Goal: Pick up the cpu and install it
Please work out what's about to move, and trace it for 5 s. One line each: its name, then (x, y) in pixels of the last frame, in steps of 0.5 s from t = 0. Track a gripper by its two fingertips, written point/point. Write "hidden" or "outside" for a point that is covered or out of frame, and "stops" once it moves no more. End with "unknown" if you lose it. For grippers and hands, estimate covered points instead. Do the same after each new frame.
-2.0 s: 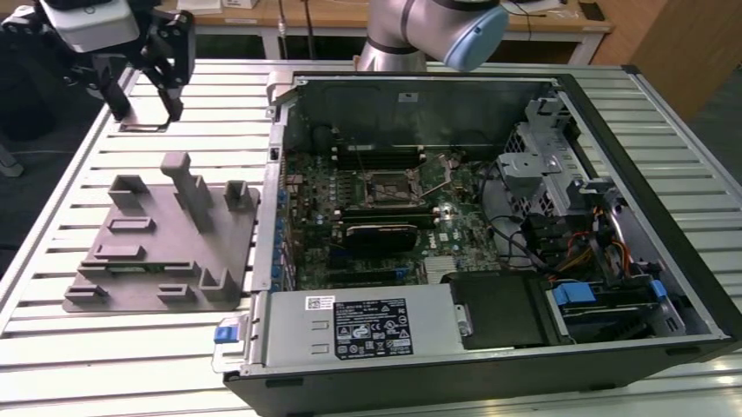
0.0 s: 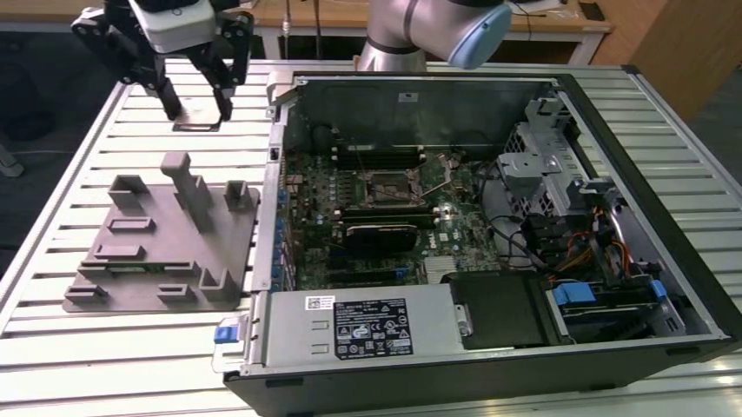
square silver CPU: (198, 115) (212, 115) (228, 114) (246, 114) (265, 114) (290, 114) (313, 114) (335, 114) (356, 114) (369, 118) (379, 123)
gripper: (232, 126)/(188, 126) (245, 126)/(202, 126) (260, 126)/(218, 126) (278, 126)/(235, 125) (296, 126)/(254, 125) (317, 126)/(275, 125) (338, 125)/(297, 125) (359, 125)/(318, 125) (378, 125)/(338, 125) (392, 129)/(352, 128) (399, 135)/(360, 134)

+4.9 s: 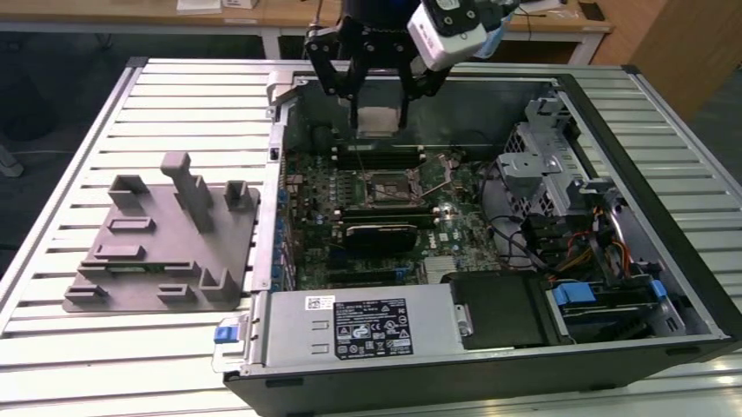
square silver CPU: (378, 122) (384, 128) (388, 134) (391, 140) (391, 146) (391, 151) (391, 156) stops
gripper: (397, 133)/(358, 133) (403, 139)/(365, 139) (406, 145)/(369, 145) (408, 150)/(371, 150) (408, 156)/(372, 155) (408, 160)/(372, 160) (407, 165)/(372, 165) stops

